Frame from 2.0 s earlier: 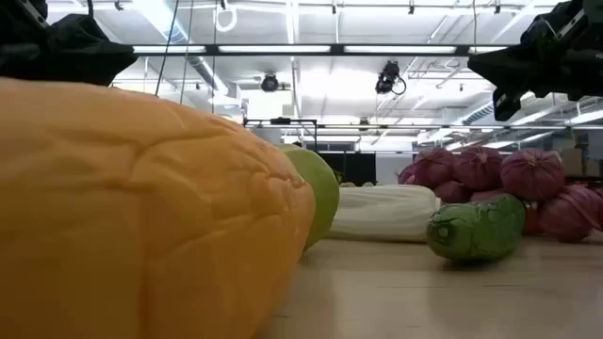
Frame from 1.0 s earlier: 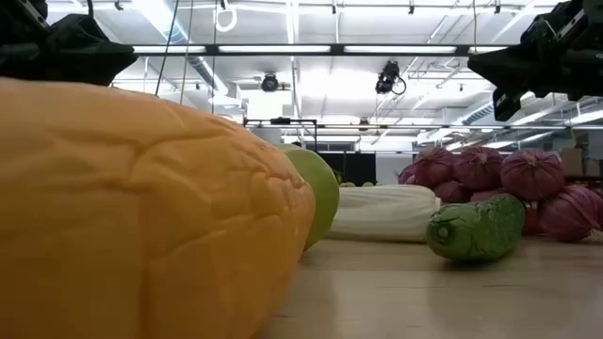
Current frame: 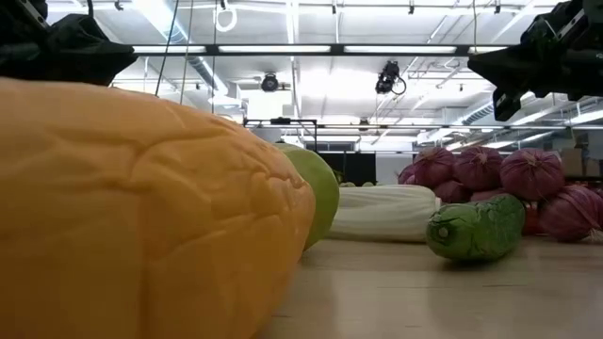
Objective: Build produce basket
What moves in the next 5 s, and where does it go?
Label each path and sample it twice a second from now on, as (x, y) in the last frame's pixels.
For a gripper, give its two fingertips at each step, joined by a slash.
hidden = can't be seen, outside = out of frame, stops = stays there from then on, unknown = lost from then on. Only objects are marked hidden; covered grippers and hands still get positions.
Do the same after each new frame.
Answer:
robot's left gripper: (136, 60)/(133, 54) (139, 48)/(135, 44) outside outside outside outside outside (244, 53)/(247, 18) (223, 21)/outside (213, 16)/outside (214, 21)/outside
robot's right gripper: (467, 65)/(466, 67) (467, 65)/(466, 67) (467, 65)/(466, 67) (467, 65)/(466, 67) (465, 59)/(463, 61) outside (373, 37)/(374, 39) (329, 10)/(330, 14) (313, 17)/(314, 25) (311, 57)/(324, 103) (344, 123)/(359, 165)

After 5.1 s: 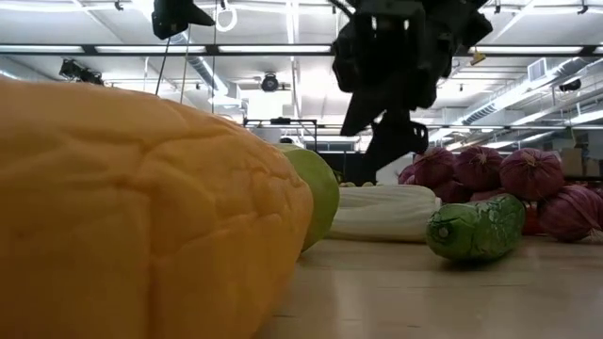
pale green celery bunch: (334, 211) (334, 211) (334, 190) (334, 169) (321, 71) (288, 54) (233, 67) (214, 108) hidden hidden hidden
robot's left gripper: (214, 25)/outside (196, 48)/(205, 16) (194, 51)/(206, 20) (210, 29)/outside outside outside outside outside outside outside outside
robot's right gripper: (347, 143)/(363, 178) (365, 180)/(368, 194) (367, 226)/(371, 231) (363, 176)/(365, 183) (362, 59)/(363, 76) (303, 56)/(310, 68) (238, 72)/(247, 81) (208, 107)/(217, 117) (199, 102)/(220, 130) (198, 96)/(218, 127) (299, 142)/(311, 158)

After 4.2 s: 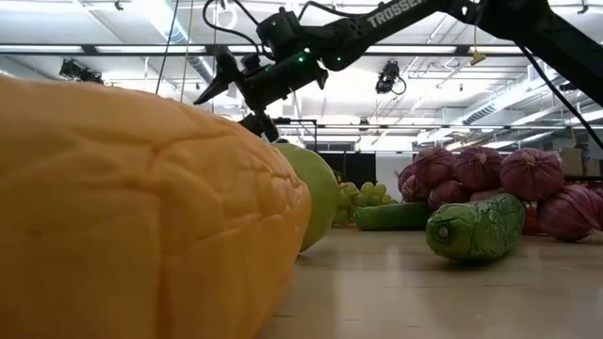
green grape bunch: (357, 203) (357, 203) (357, 203) (357, 203) (353, 203) (325, 177) (268, 120) (240, 93) hidden hidden hidden
robot's left gripper: outside outside outside outside outside outside outside outside (199, 6)/outside (178, 47)/(182, 25) (179, 84)/(176, 63)
robot's right gripper: (198, 101)/(220, 131) (229, 111)/(249, 135) (323, 156)/(331, 171) (342, 188)/(347, 199) (339, 205)/(343, 210) (308, 168)/(310, 172) (263, 96)/(264, 97) (234, 88)/(238, 94) (241, 92)/(256, 109) (293, 101)/(306, 117) (335, 65)/(349, 82)

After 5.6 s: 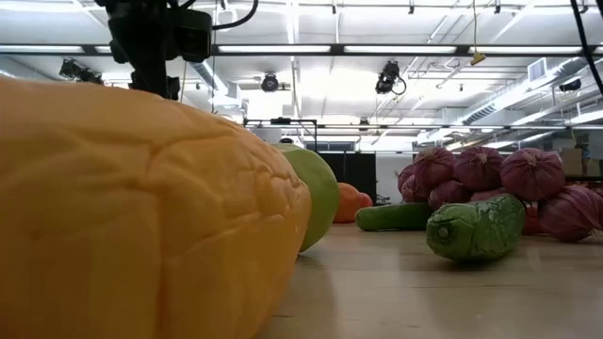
robot's left gripper: (169, 123)/(165, 95) (165, 173)/(149, 150) (163, 197)/(147, 194) (148, 221)/(128, 229) (131, 200)/(115, 199) (191, 131)/(185, 121) (193, 104)/(192, 104) (179, 129)/(181, 133) (172, 128)/(173, 124) (129, 83)/(71, 39) (103, 103)/outside

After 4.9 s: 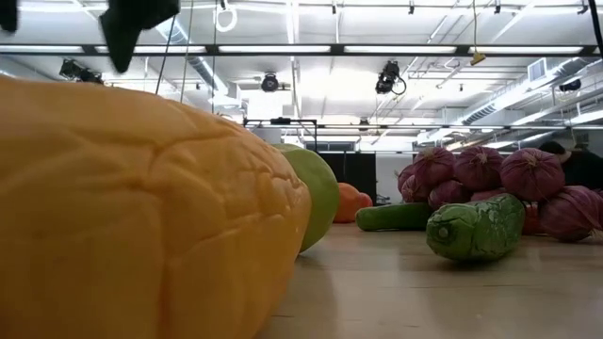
robot's left gripper: (121, 79)/(11, 39) (97, 169)/outside (104, 214)/(7, 222) (118, 194)/(75, 193) (214, 129)/(217, 127) (208, 123)/(220, 123) (204, 128)/(221, 123) (214, 108)/(222, 84) (241, 17)/outside outside outside
robot's right gripper: outside outside outside outside outside outside outside outside outside/(421, 5) (403, 91)/(408, 104) (400, 147)/(398, 151)

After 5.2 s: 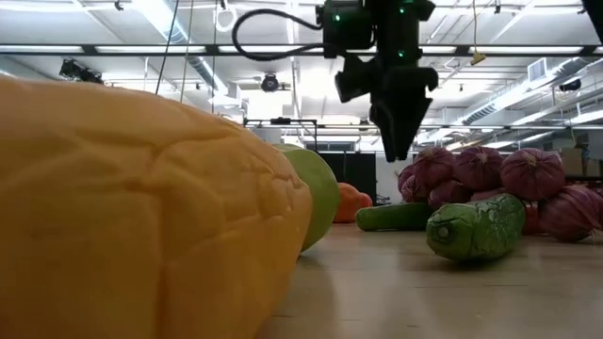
smooth green cucumber: (412, 217) (420, 217) (420, 217) (420, 217) (409, 207) (363, 170) (270, 93) (261, 90) hidden hidden hidden
bag of red onions: (506, 192) (528, 192) (527, 192) (537, 193) (541, 193) (538, 194) stops
robot's right gripper: (401, 159)/(394, 162) (433, 185)/(418, 189) (419, 203)/(402, 205) (433, 228)/(418, 225) (401, 215)/(396, 215) (345, 166)/(345, 169) (258, 72)/(264, 83) (249, 76)/(255, 87) (220, 94)/(228, 105) (234, 100)/(252, 121) (296, 132)/(317, 144)

